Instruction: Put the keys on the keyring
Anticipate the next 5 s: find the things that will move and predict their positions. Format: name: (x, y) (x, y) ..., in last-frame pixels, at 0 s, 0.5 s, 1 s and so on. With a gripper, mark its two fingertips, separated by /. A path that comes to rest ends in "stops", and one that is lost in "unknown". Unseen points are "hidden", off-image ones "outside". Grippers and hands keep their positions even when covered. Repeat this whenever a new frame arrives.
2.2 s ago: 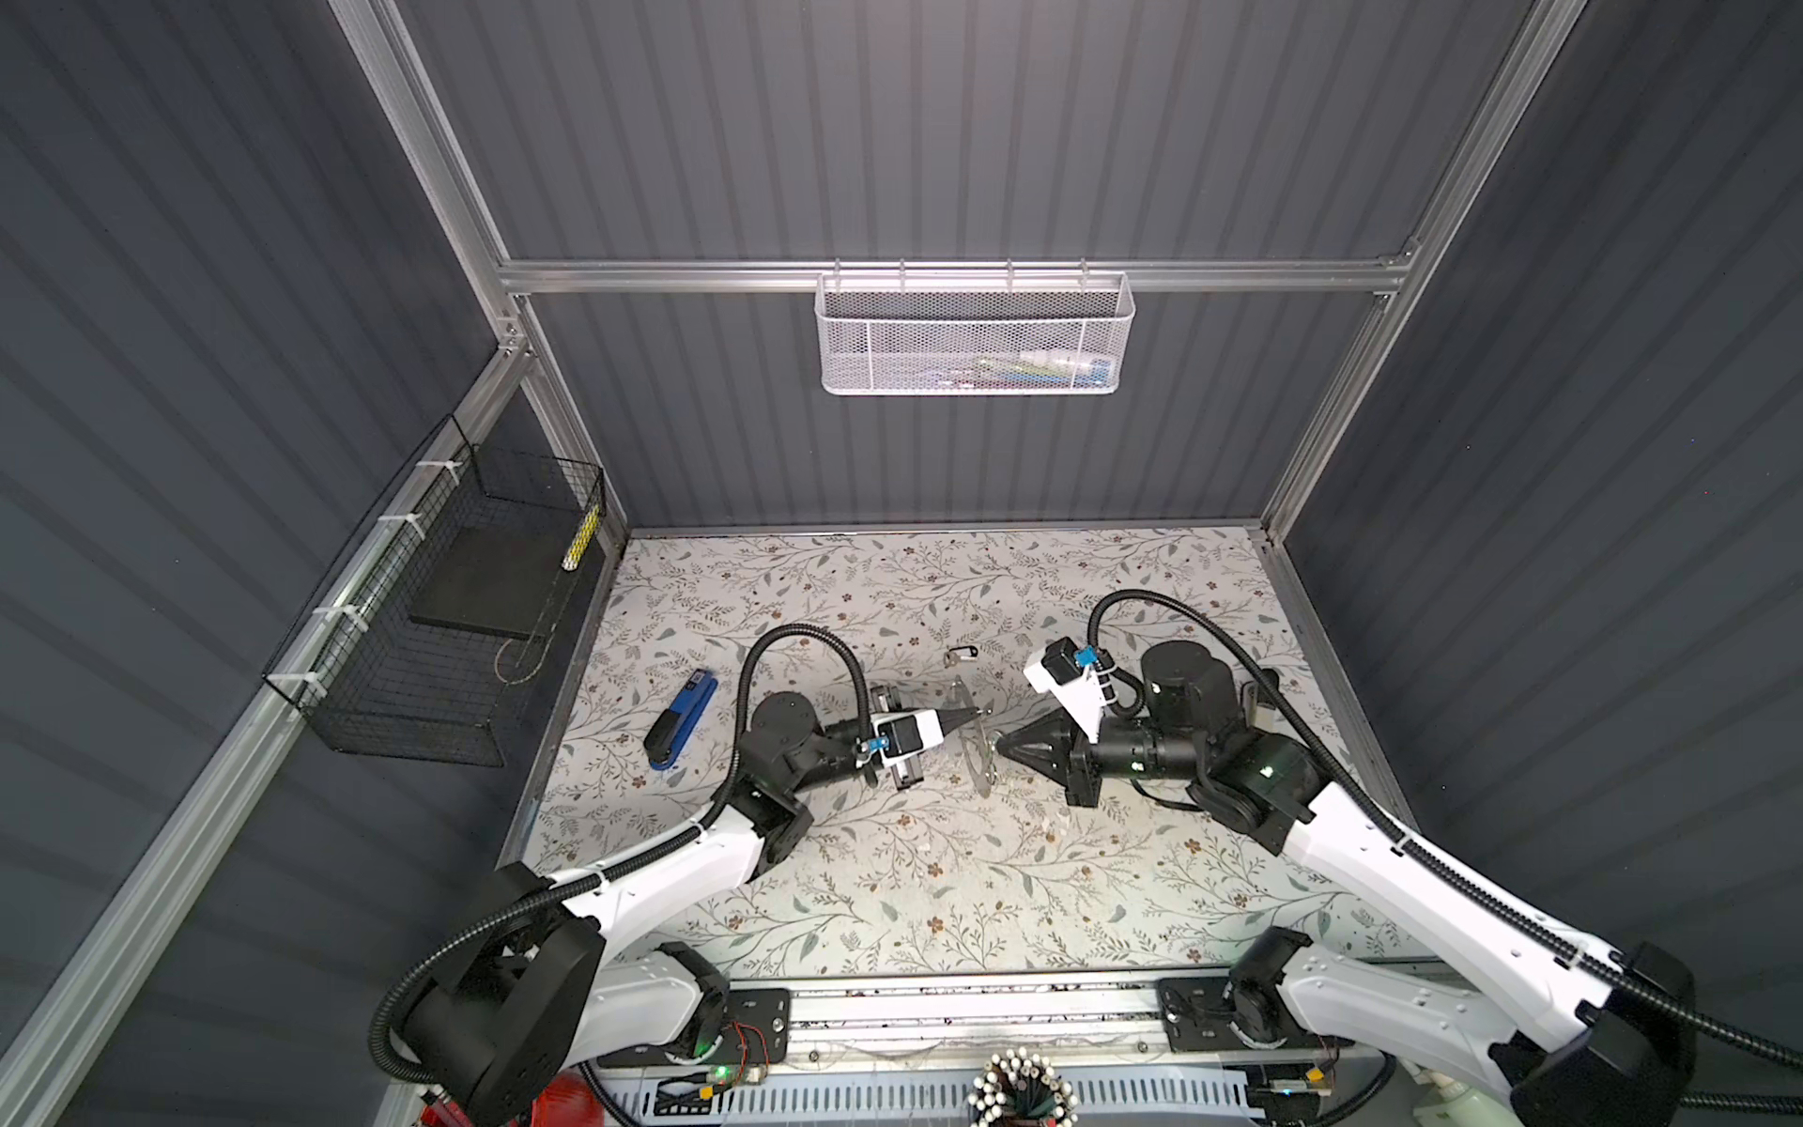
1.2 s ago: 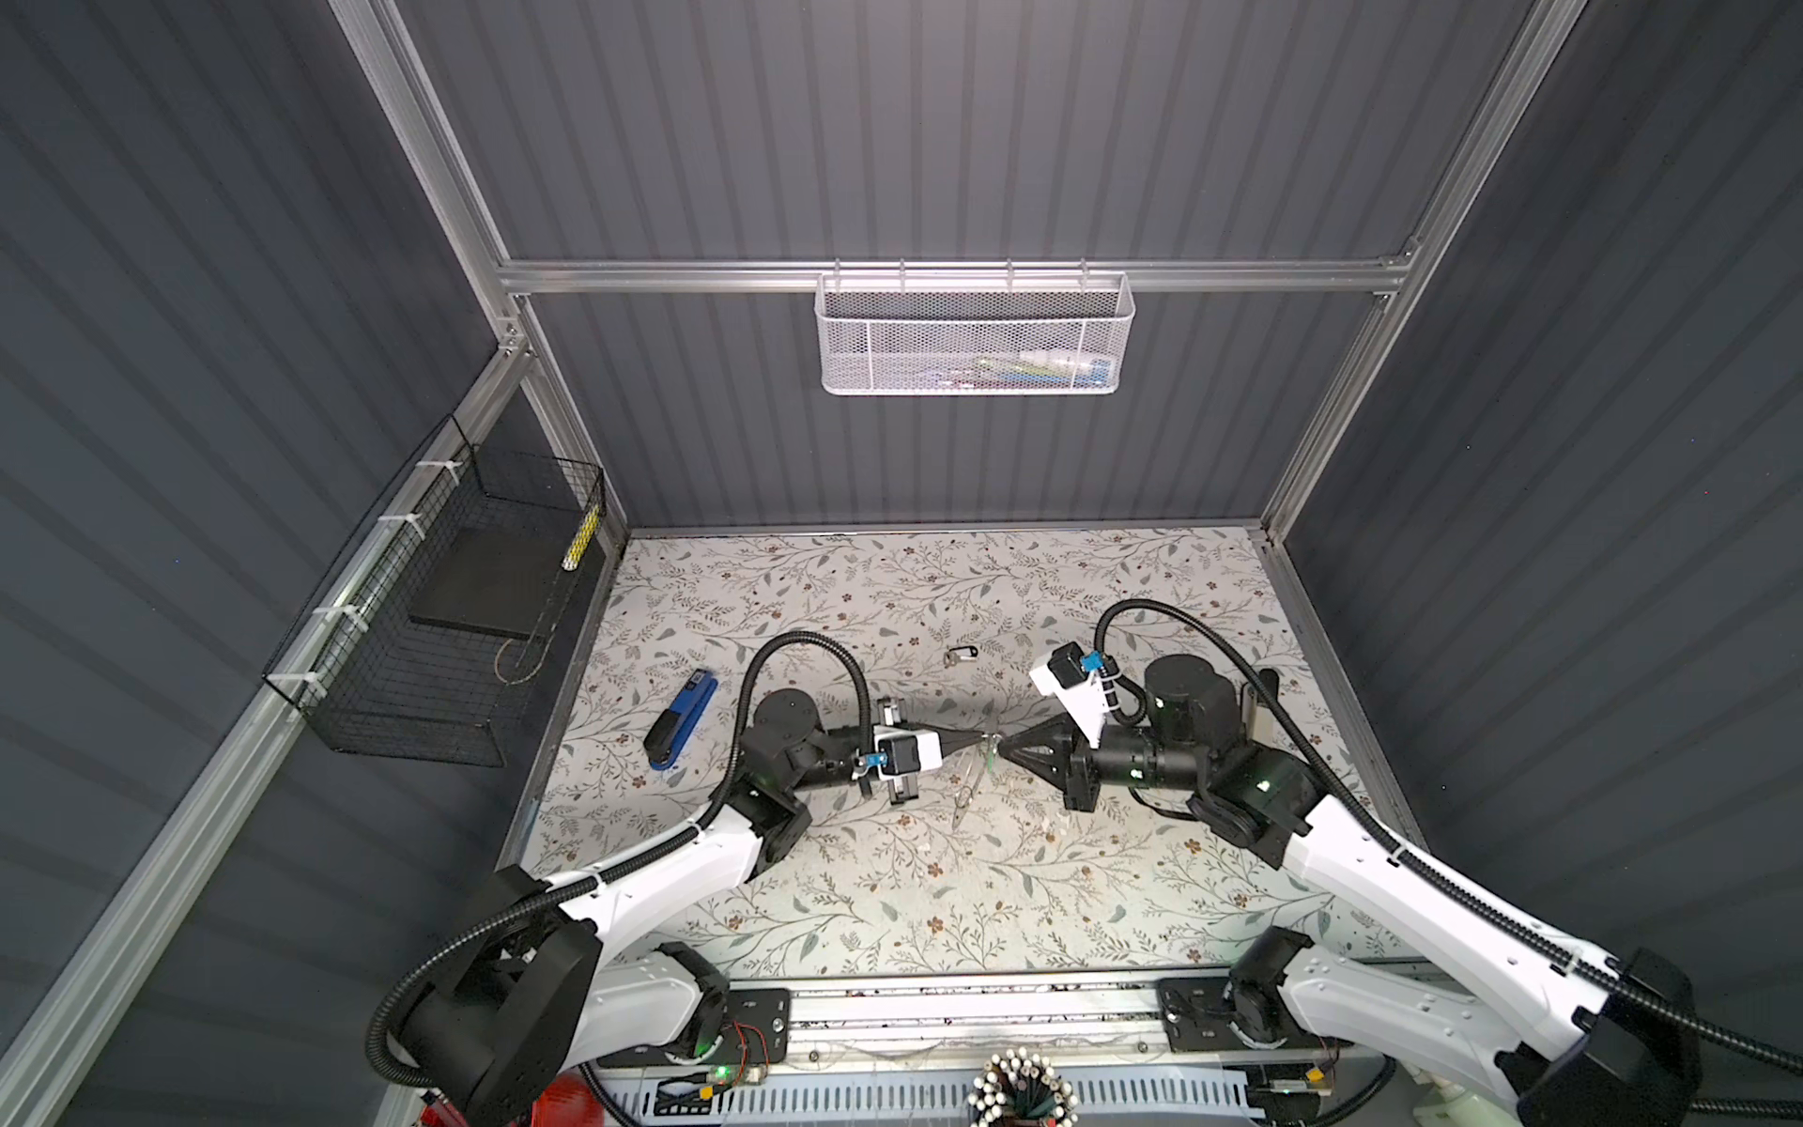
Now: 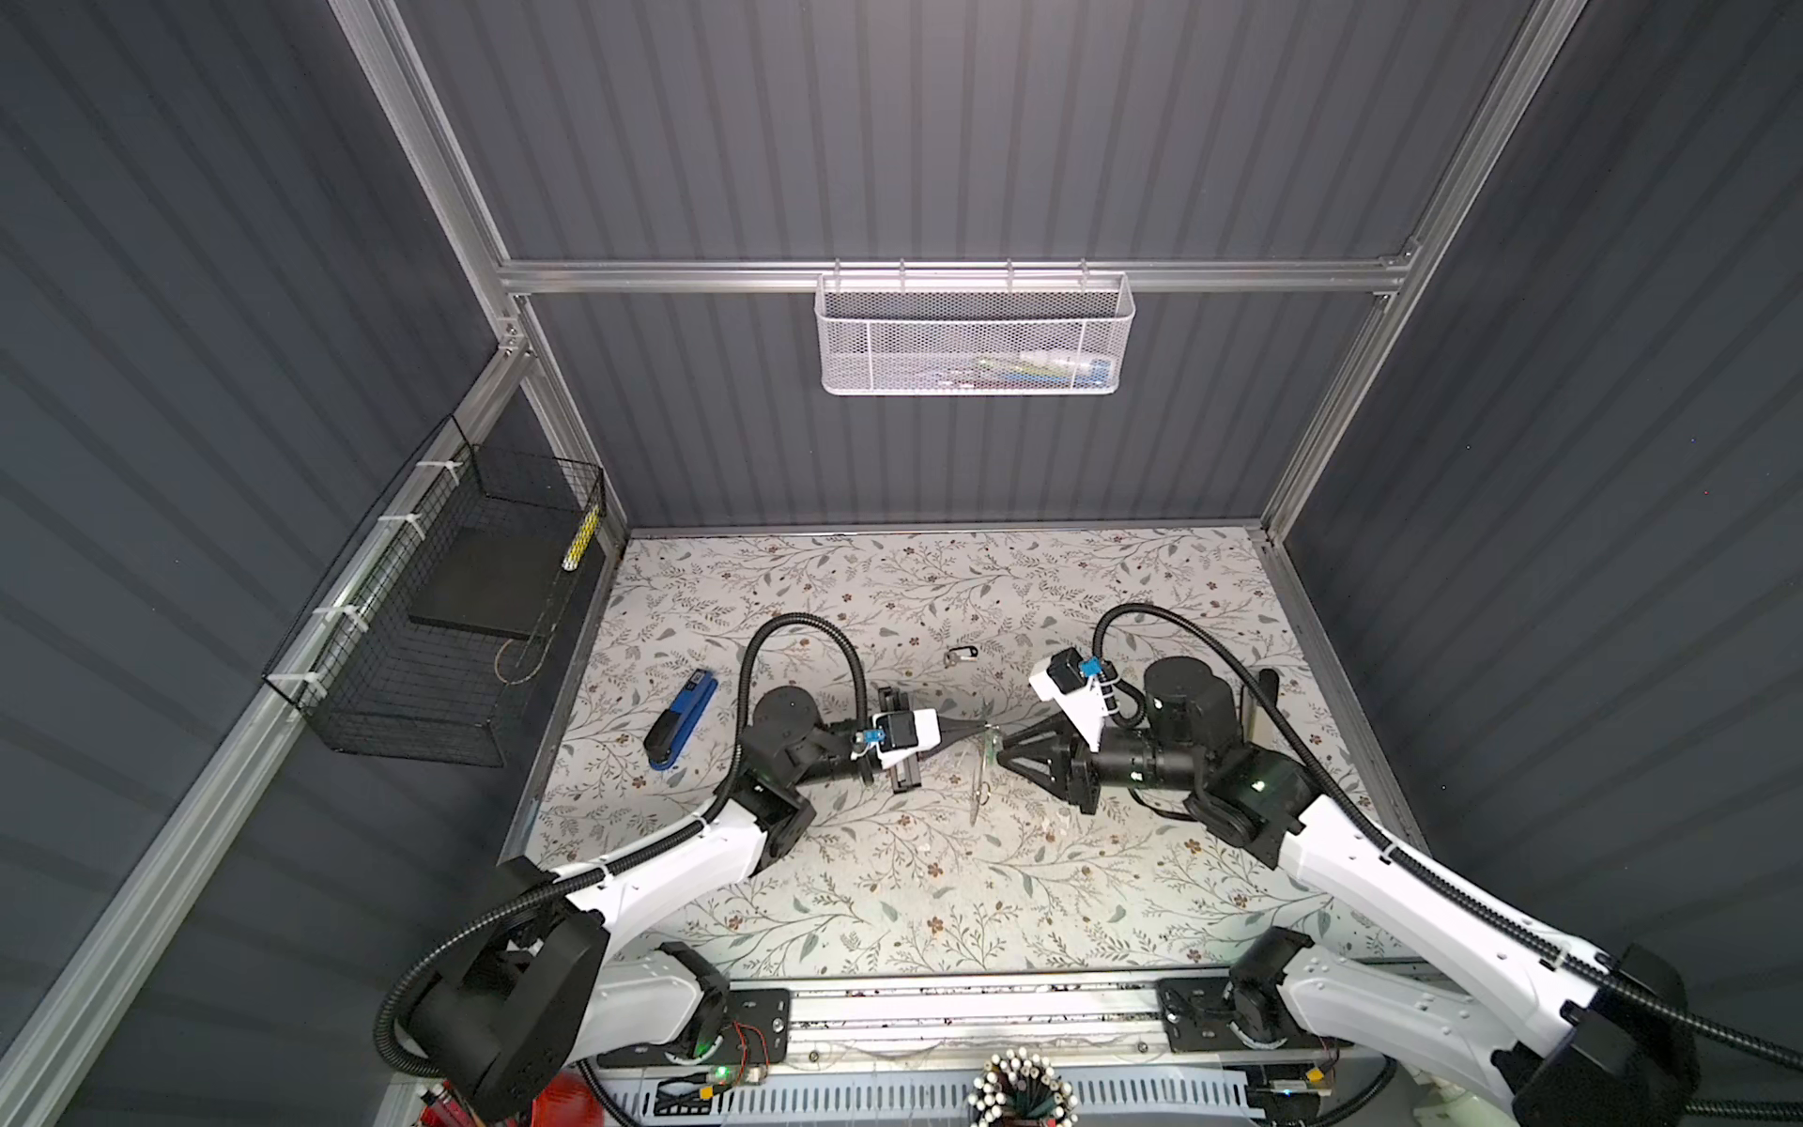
metal keyring plate: (978, 769) (981, 767) (984, 765) (988, 766) (992, 773) (996, 779) (990, 778) (992, 778) (997, 770) (1001, 757) (1006, 744)
robot's left gripper: (984, 723)/(984, 723) (993, 711)/(993, 712) (996, 715)/(996, 716) (994, 715)/(994, 715) (985, 667)/(988, 698) (986, 718)/(985, 744) (998, 727)/(997, 752) (998, 728)/(998, 744) (999, 735)/(999, 738) (1004, 731)/(1004, 732) (1008, 701)/(1008, 701)
robot's right gripper: (999, 756)/(1004, 745) (1022, 737)/(1029, 718) (1008, 726)/(1013, 710) (1000, 721)/(1000, 720) (1014, 724)/(1014, 723) (1009, 744)/(1009, 743) (1002, 748)/(1002, 747) (1003, 747)/(1003, 747) (1005, 750)/(1005, 749) (1025, 741)/(1036, 714) (1037, 733)/(1057, 703)

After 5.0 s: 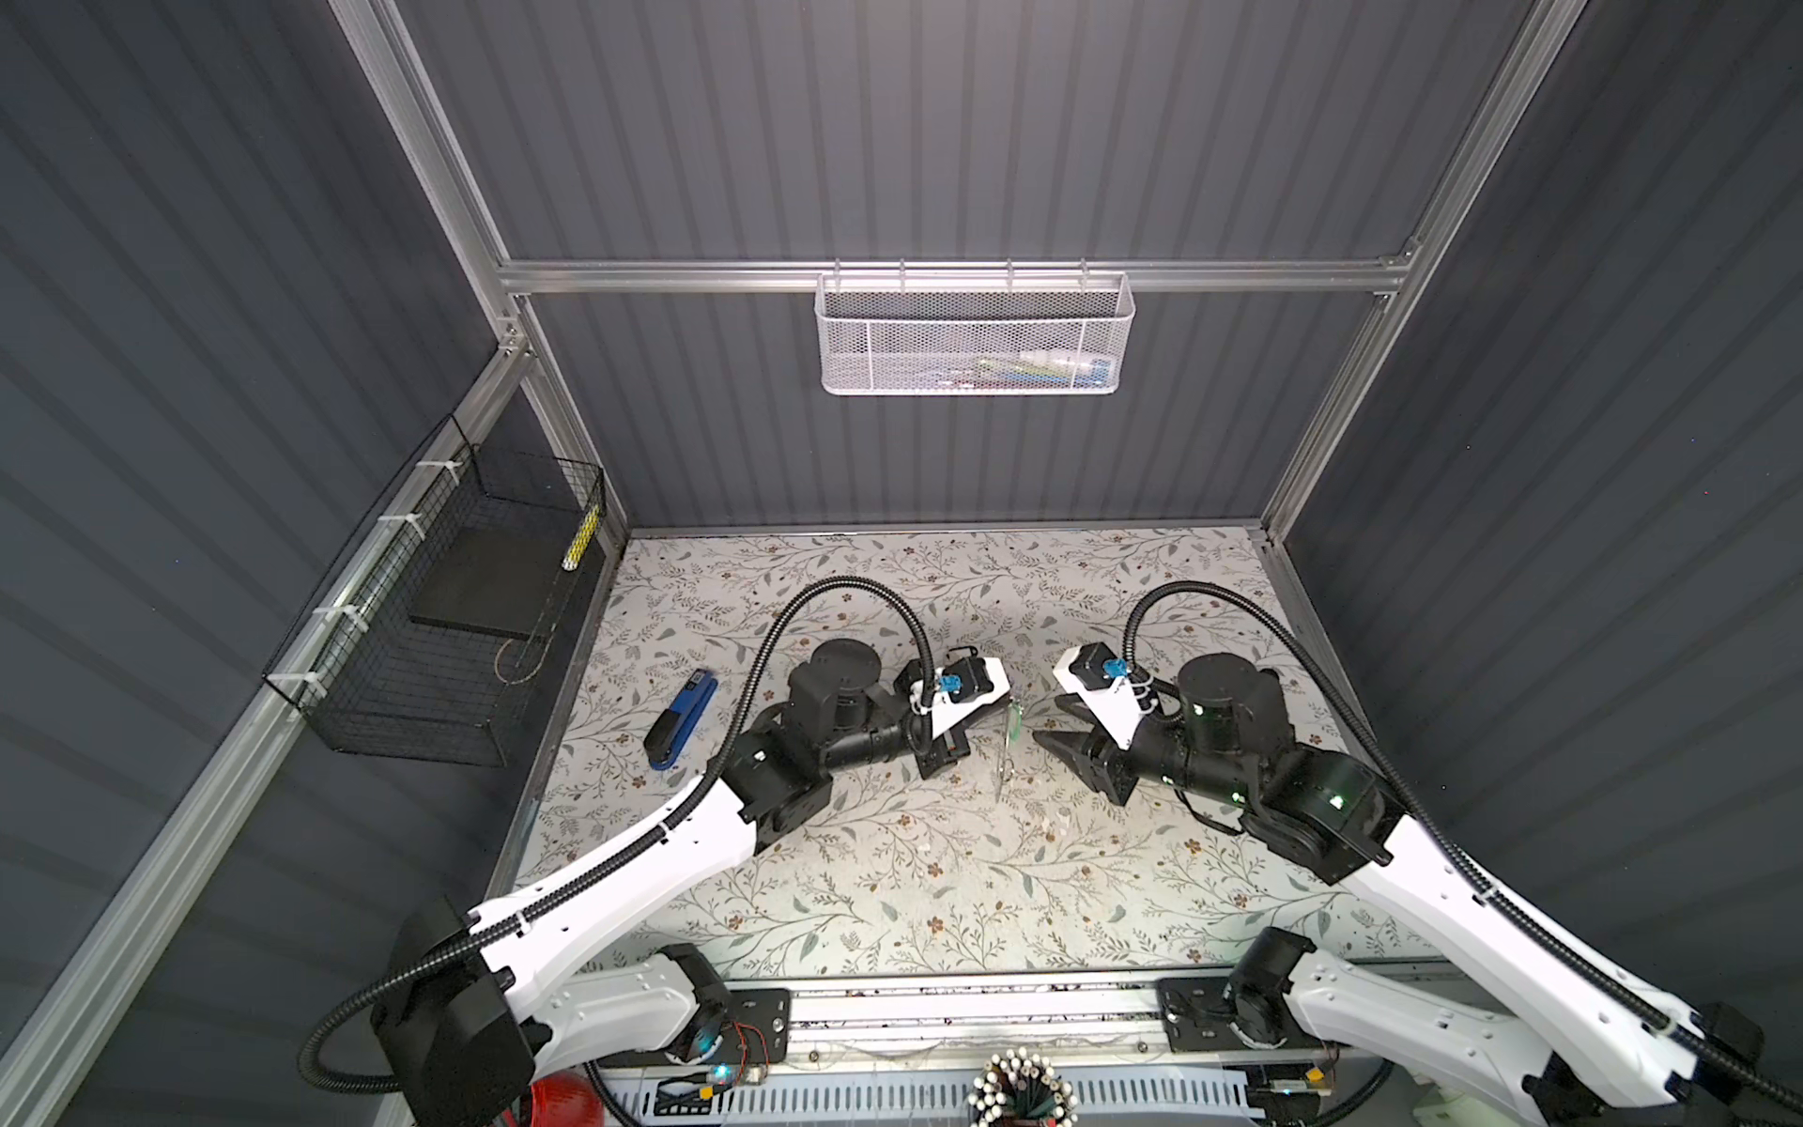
metal keyring plate: (1006, 744) (1010, 729) (1009, 718) (1008, 714) (1002, 707) (993, 696) (1005, 710) (1011, 726) (1003, 721) (1007, 726) (1015, 739)
key with green tag: (1014, 718) (1020, 700) (1020, 685) (1023, 679) (1023, 678) (1013, 680) (1018, 691) (1030, 704) (1025, 704) (1025, 713) (1030, 727)
robot's left gripper: (1008, 701)/(1008, 701) (1011, 681)/(1011, 682) (1011, 671)/(1011, 671) (1012, 661)/(1013, 661) (1016, 649)/(1016, 649) (1012, 647)/(1012, 648) (1000, 651)/(1000, 651) (1009, 671)/(1009, 671) (1016, 671)/(1016, 672) (1020, 672)/(1020, 673) (1012, 658)/(1020, 683)
robot's right gripper: (1037, 733)/(1057, 703) (1017, 709)/(1036, 684) (1011, 698)/(1025, 679) (1022, 684)/(1024, 681) (1021, 683)/(1023, 681) (1004, 698)/(1013, 682) (1058, 696)/(1071, 675) (1028, 689)/(1034, 674) (1026, 679)/(1030, 667) (1025, 682)/(1027, 675) (1027, 693)/(1027, 693)

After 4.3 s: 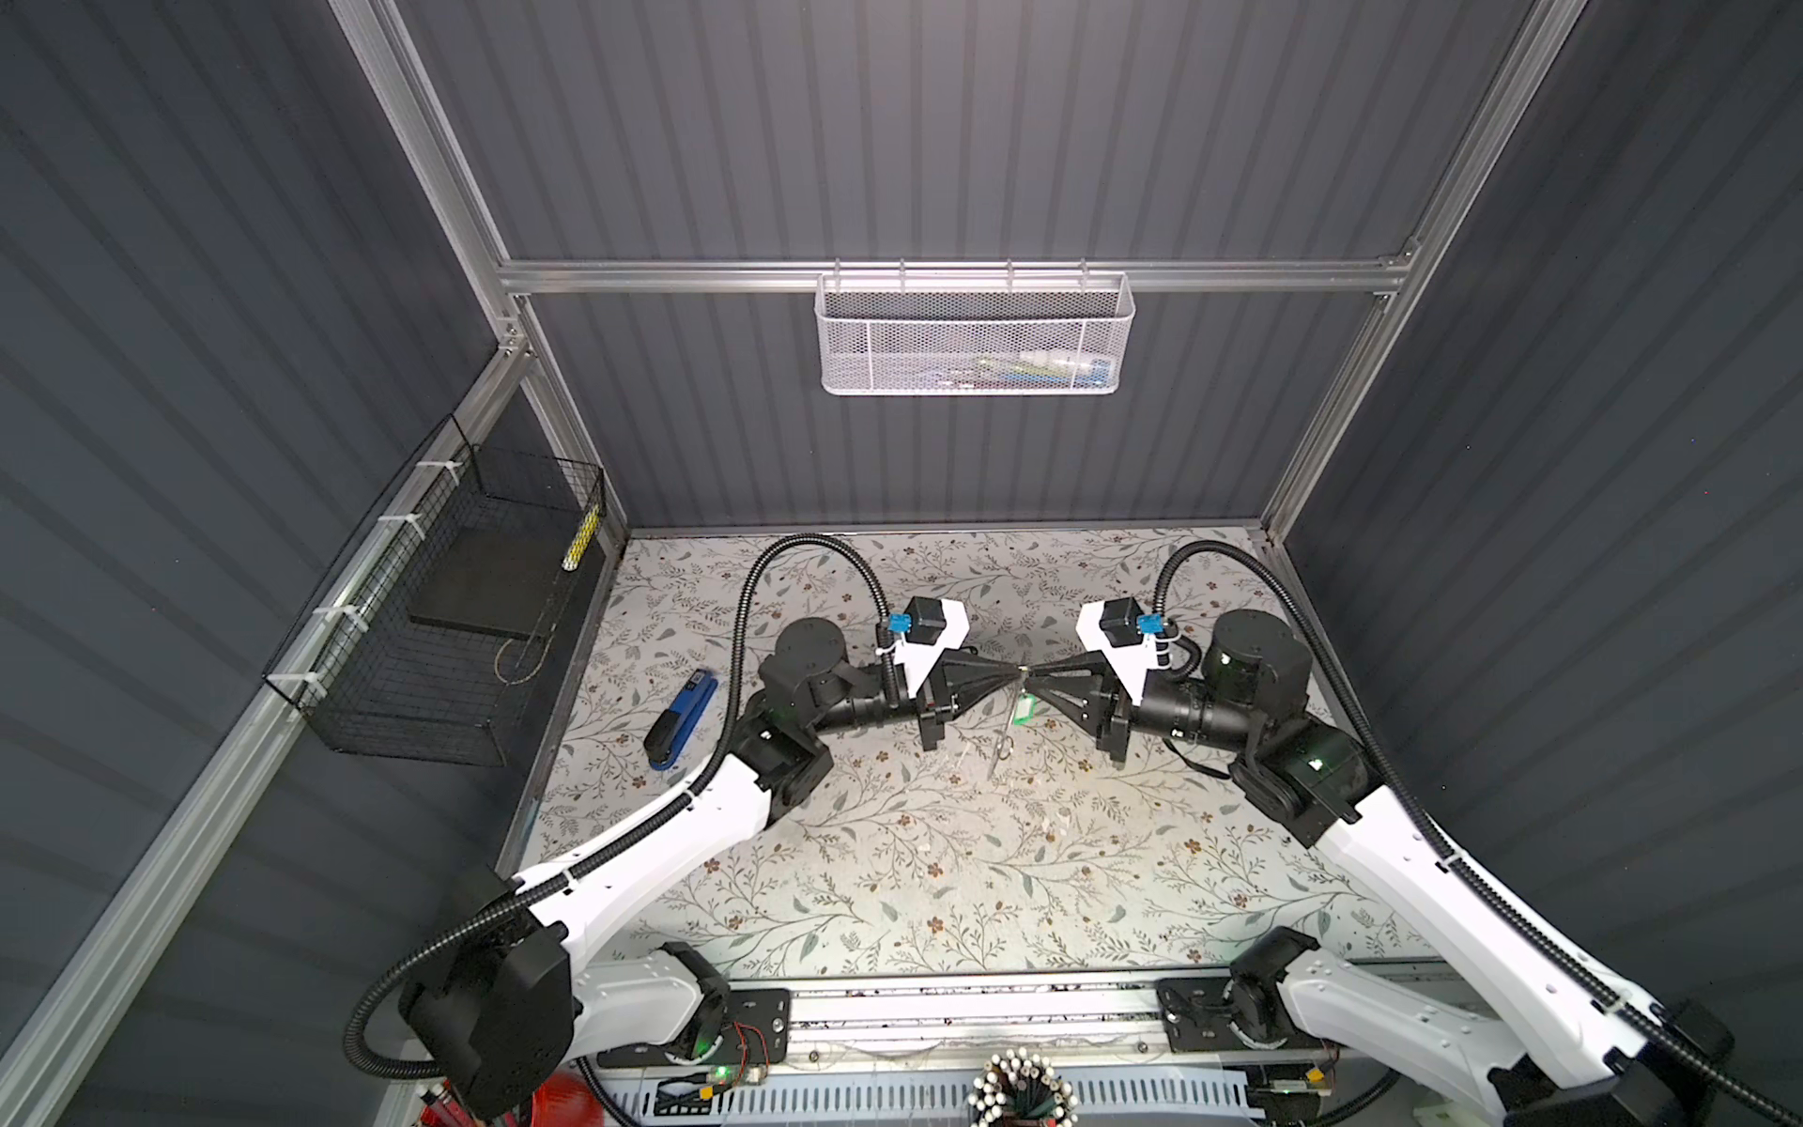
metal keyring plate: (1003, 721) (1012, 734) (1020, 745) (1029, 755) stops
key with green tag: (1023, 707) (1028, 721) (1035, 735) (1045, 749) (1048, 758) (1045, 755) (1047, 756) (1053, 758) (1056, 760) (1052, 758) (1041, 758)
robot's left gripper: (1018, 671)/(1018, 672) (1019, 673)/(1019, 674) (1000, 649)/(1009, 679) (1017, 689)/(1021, 719) (1026, 700)/(1030, 726) (1031, 709)/(1033, 724) (1035, 724)/(1036, 730) stops
robot's right gripper: (1026, 683)/(1029, 673) (1025, 682)/(1025, 681) (1039, 700)/(1039, 700) (1045, 726)/(1045, 725) (1041, 734)/(1042, 734) (1039, 734)/(1039, 734) (1041, 736)/(1041, 736) (1043, 736)/(1043, 735) (1045, 738)/(1045, 737) (1044, 738)/(1045, 734) (1062, 744)/(1075, 708)

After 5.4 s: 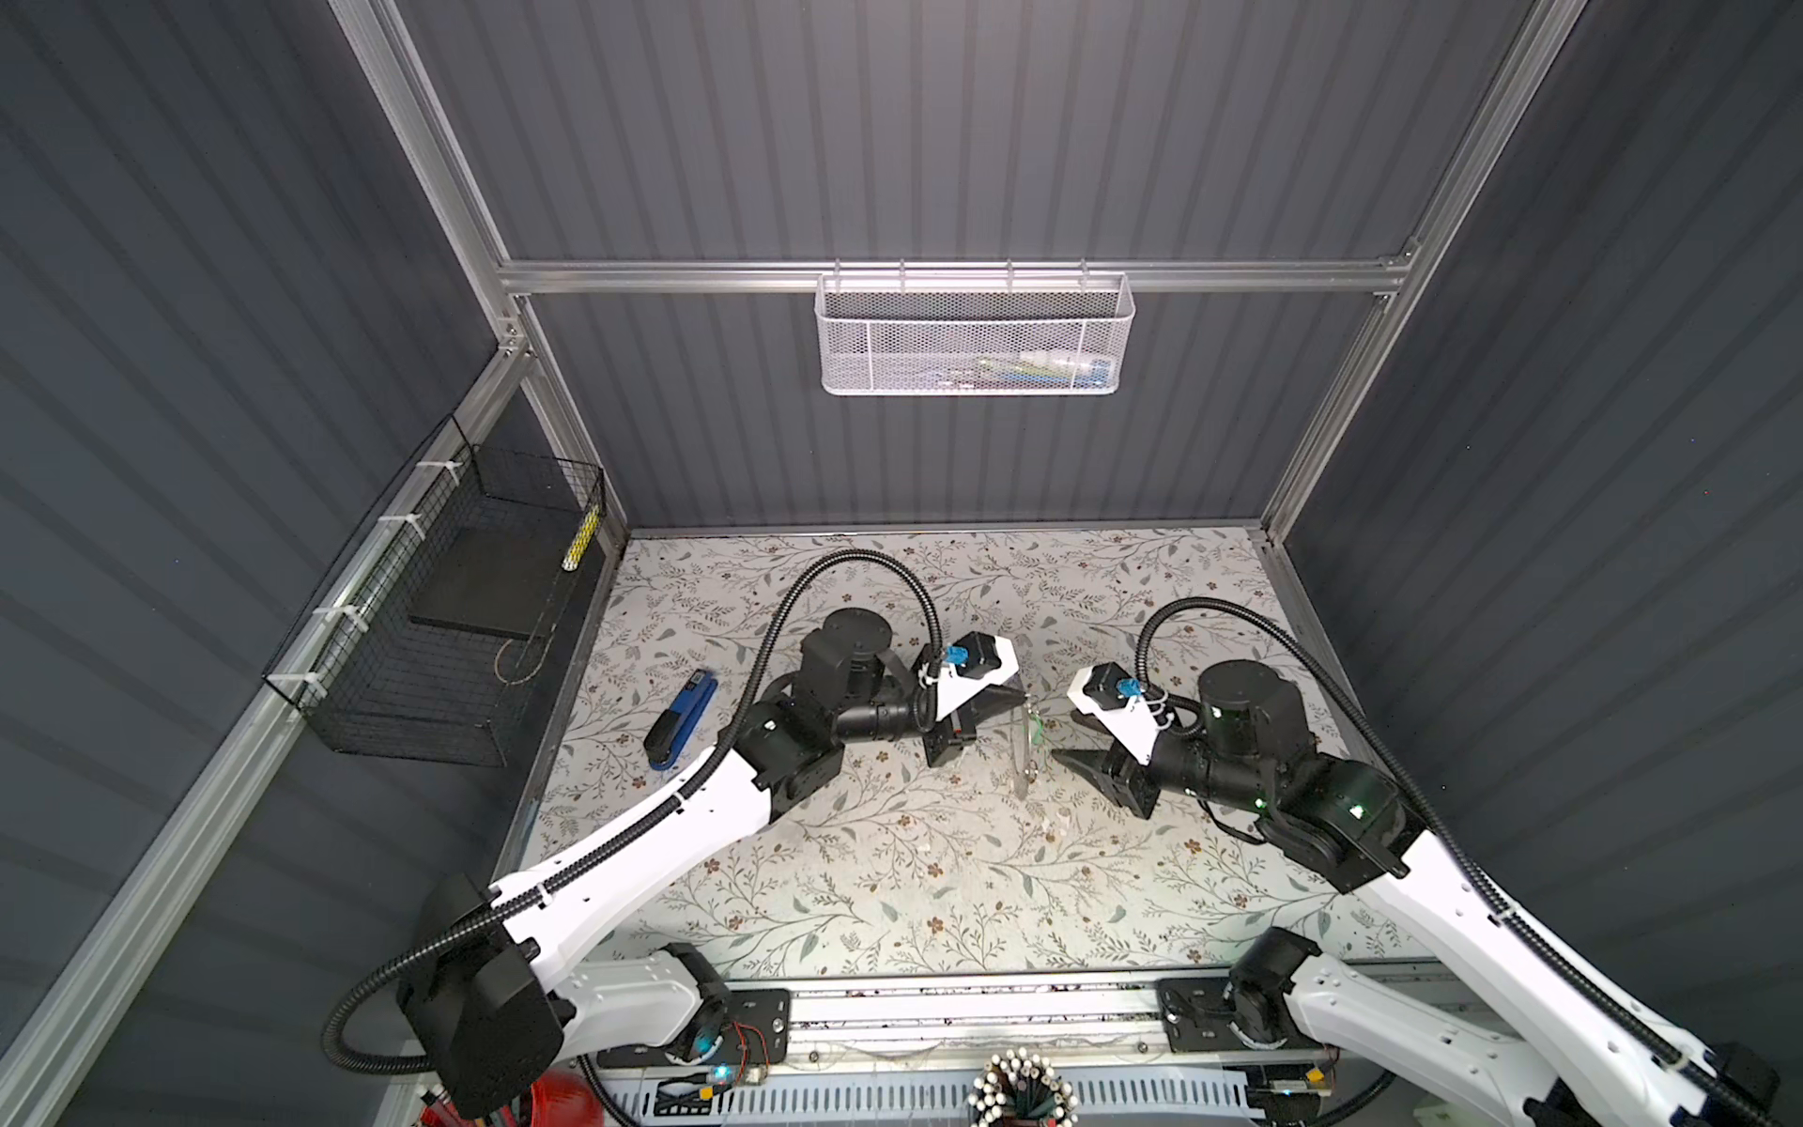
metal keyring plate: (1023, 744) (1014, 724) (1014, 721) (1020, 724) (1006, 721) (996, 718) (1010, 725) (1020, 733) (1020, 737) (1020, 741) (1031, 752)
key with green tag: (1034, 727) (1031, 702) (1031, 687) (1042, 693) (1030, 698) (1024, 703) (1037, 708) (1040, 715) (1040, 723) (1045, 730) (1054, 735)
robot's right gripper: (1055, 751)/(1072, 717) (1020, 723)/(1033, 696) (1020, 706)/(1028, 692) (1033, 704)/(1034, 702) (1023, 717)/(1024, 715) (1014, 715)/(1015, 713) (1046, 729)/(1056, 699) (1049, 696)/(1058, 675) (1039, 692)/(1043, 682) (1040, 698)/(1040, 698) (1049, 711)/(1049, 711)

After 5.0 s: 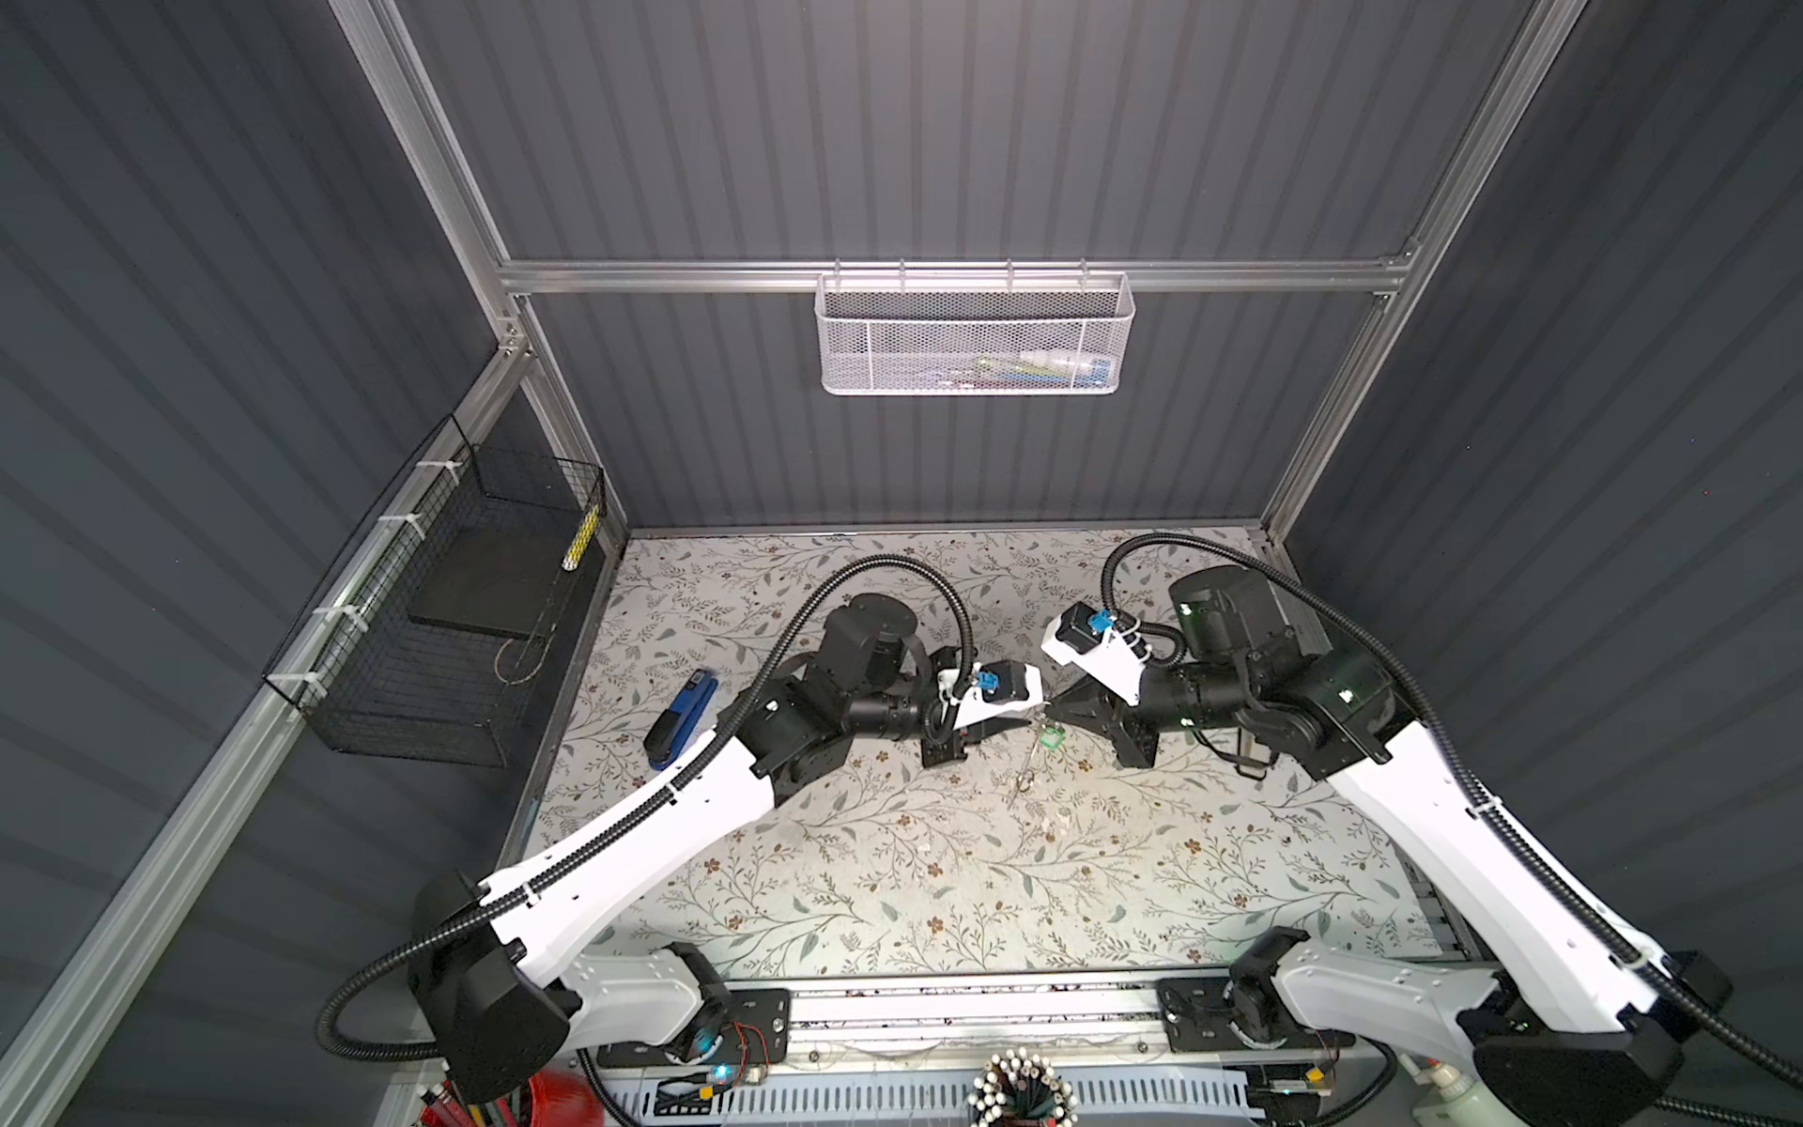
metal keyring plate: (1031, 752) (1034, 764) (1029, 764) (1030, 764) (1041, 766) (1042, 751) (1035, 735) (1025, 728) stops
key with green tag: (1054, 735) (1051, 749) (1053, 753) (1055, 749) (1058, 733) (1054, 715) (1053, 703) stops
robot's left gripper: (1022, 698)/(1025, 719) (1034, 713)/(1036, 733) (1037, 717)/(1038, 726) (1042, 721)/(1042, 723) (1050, 718)/(1051, 718) (1041, 695)/(1041, 696) (1041, 678)/(1041, 678) (1041, 680)/(1041, 681) (1037, 673)/(1037, 674) stops
robot's right gripper: (1049, 711)/(1049, 711) (1049, 722)/(1049, 722) (1047, 724)/(1047, 724) (1049, 732)/(1050, 730) (1078, 728)/(1090, 700) (1077, 733)/(1095, 700) (1052, 712)/(1068, 679) (1034, 710)/(1039, 691) (1036, 704)/(1036, 701) (1031, 698)/(1032, 696) (1045, 705)/(1046, 701)

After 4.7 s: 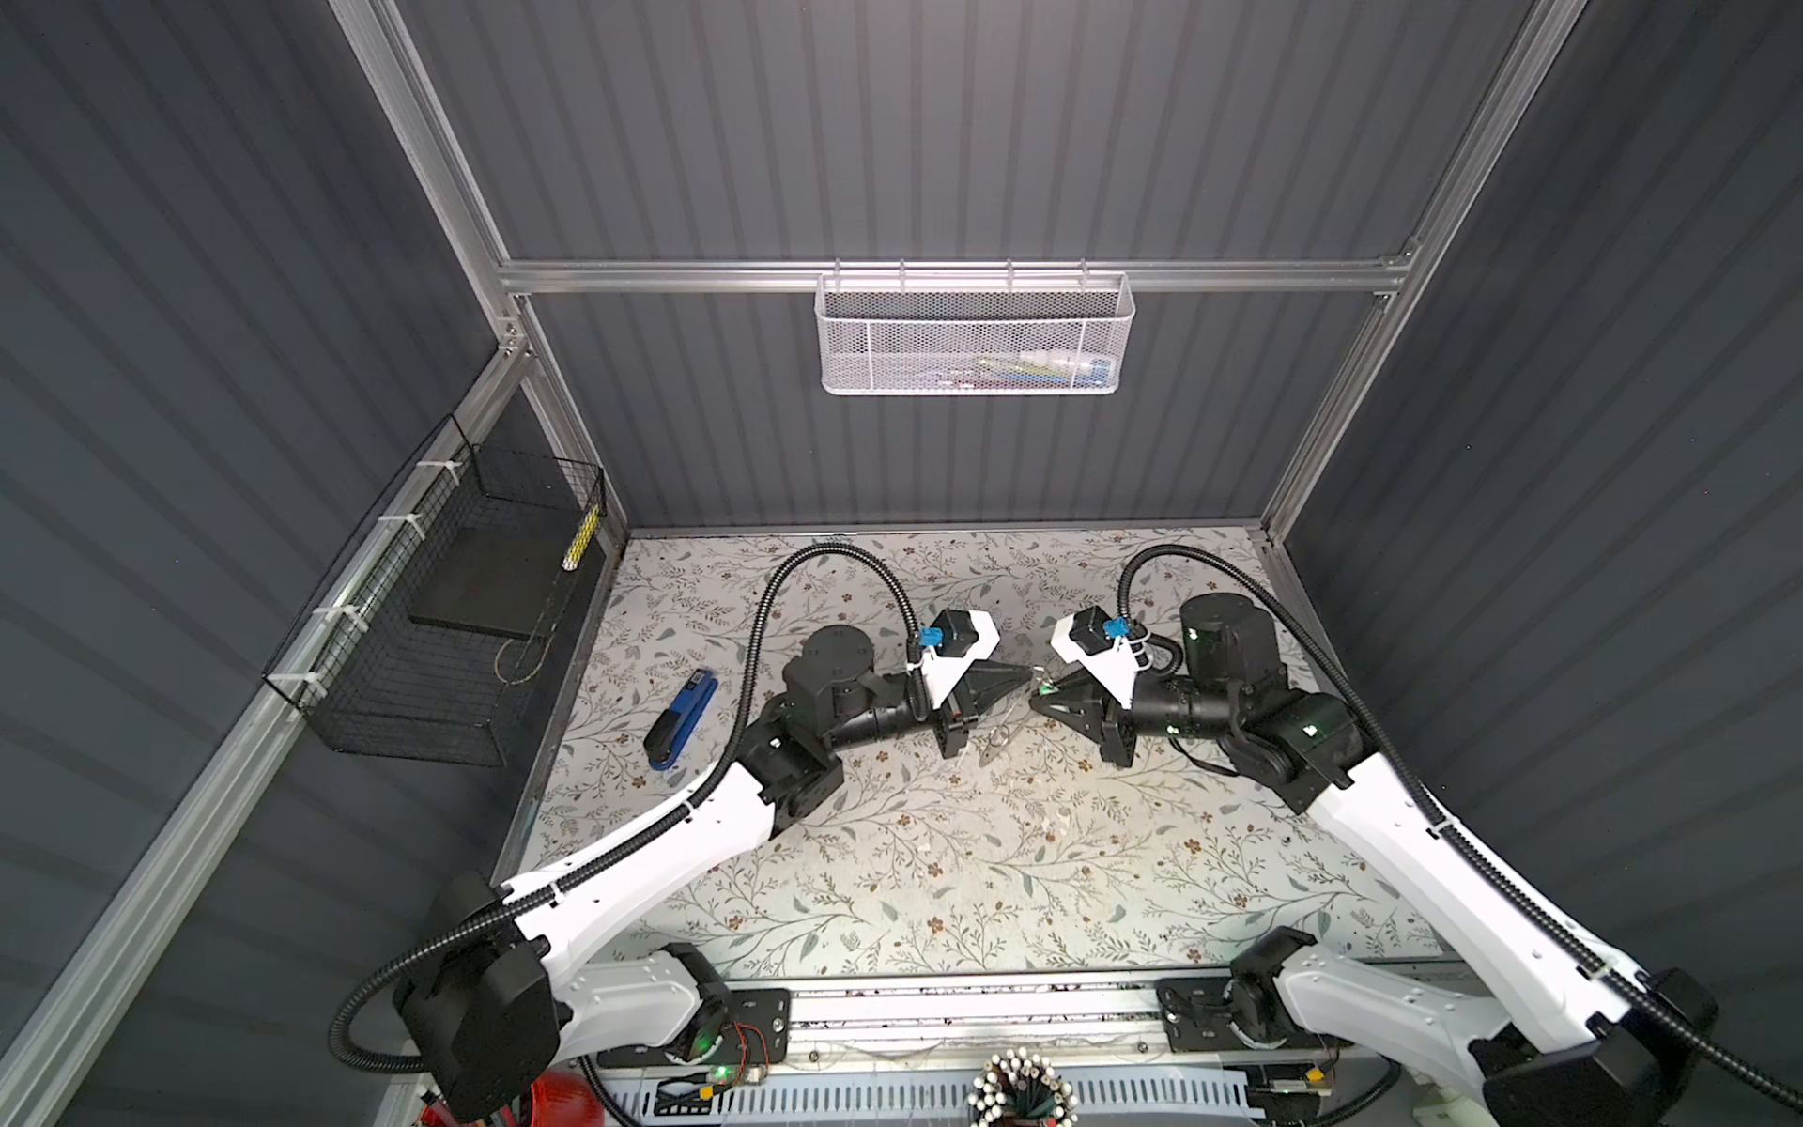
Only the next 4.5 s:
robot's left gripper: (1030, 673)/(1030, 674) (1026, 673)/(1026, 674) (1025, 669)/(1025, 669) (1021, 666)/(1021, 666) (1018, 666)/(1019, 667) (1019, 667)/(1019, 667) (1020, 669)/(1020, 669) (1016, 661)/(1016, 662) (1009, 660)/(1010, 660) (998, 654)/(998, 654)

